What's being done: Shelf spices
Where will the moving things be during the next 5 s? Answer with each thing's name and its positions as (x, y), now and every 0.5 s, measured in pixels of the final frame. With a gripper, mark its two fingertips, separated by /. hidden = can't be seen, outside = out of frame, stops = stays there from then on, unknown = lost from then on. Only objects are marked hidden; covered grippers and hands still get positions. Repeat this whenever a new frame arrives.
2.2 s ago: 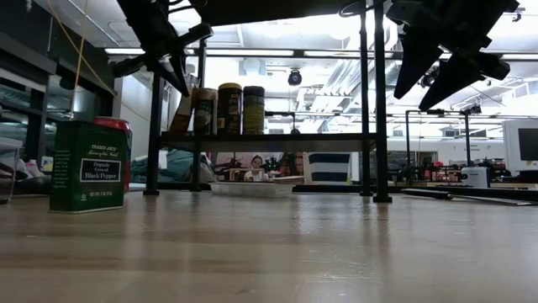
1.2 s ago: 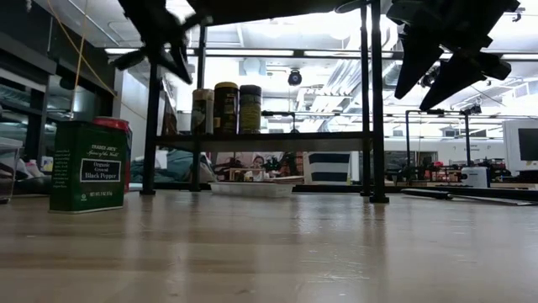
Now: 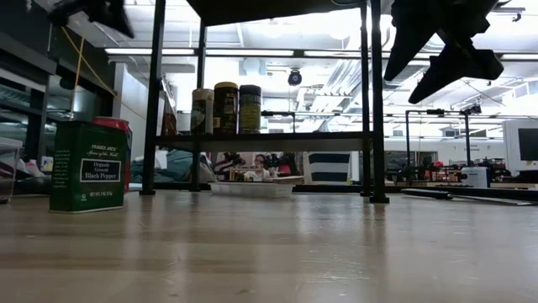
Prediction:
green black pepper tin: (88, 167) (88, 167) (88, 167) (88, 167) (88, 167) (88, 167) (88, 167) (100, 159) (172, 108) (262, 34) (290, 2)
black metal shelf rack: (266, 92) (278, 90) (291, 89) (298, 88) stops
spice jar with beige lid: (203, 112) (212, 110) (221, 107) (226, 106) stops
dark spice jar with yellow lid: (226, 108) (238, 106) (251, 105) (258, 104) stops
spice jar with black lid: (250, 109) (263, 108) (276, 106) (284, 105) stops
orange spice pouch: (168, 109) (178, 105) (188, 101) (194, 98) stops
robot's left gripper: (133, 37)/(133, 37) (150, 35)/(150, 35) (177, 28)/(177, 28) (144, 21)/(144, 21) outside (99, 62)/(108, 34) (70, 135)/(106, 106) (66, 171)/(110, 159) (180, 109)/(192, 98) (270, 14)/outside outside
robot's right gripper: (387, 83)/(410, 104) (383, 79)/(405, 101) (380, 65)/(399, 91) (397, 55)/(415, 85) (397, 54)/(415, 83) (404, 75)/(420, 97) (431, 98)/(443, 112) (433, 99)/(444, 112) (429, 49)/(435, 67) outside outside/(316, 3)

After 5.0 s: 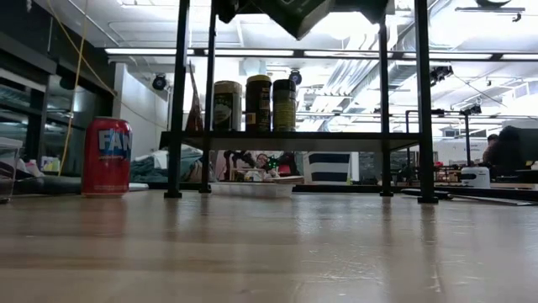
green black pepper tin: (290, 2) (297, 4) (323, 5) (370, 15) (354, 61) (331, 99) (325, 106) stops
robot's left gripper: outside (295, 0)/outside outside outside (143, 26)/outside (131, 11)/outside (128, 9)/outside outside outside outside (187, 34)/(187, 32)
robot's right gripper: outside/(316, 3) outside/(306, 10) outside/(309, 1) (353, 23)/(358, 36) (334, 88)/(345, 93) (316, 103)/(327, 104) (308, 119)/(334, 123) (300, 99)/(328, 100) (332, 54)/(357, 61) (400, 21)/(412, 46) (399, 21)/(412, 45)

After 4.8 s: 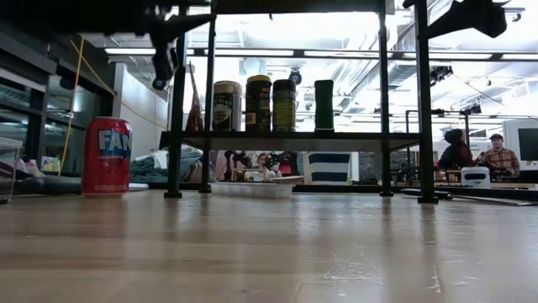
robot's left gripper: (217, 12)/(215, 0) (142, 70)/(142, 70) (132, 71)/(132, 71) (136, 80)/(136, 80) (137, 80)/(136, 80) (137, 80)/(136, 80) (135, 84)/(135, 84) (117, 56)/(117, 56) (118, 61)/(118, 61) stops
robot's right gripper: (404, 10)/(417, 40) (401, 40)/(402, 42) (390, 71)/(390, 71) (391, 76)/(391, 76) (416, 128)/(416, 128) (404, 156)/(404, 156) (403, 150)/(403, 150) (408, 89)/(408, 89) (416, 62)/(416, 62) (419, 59)/(419, 59) (418, 65)/(418, 65)

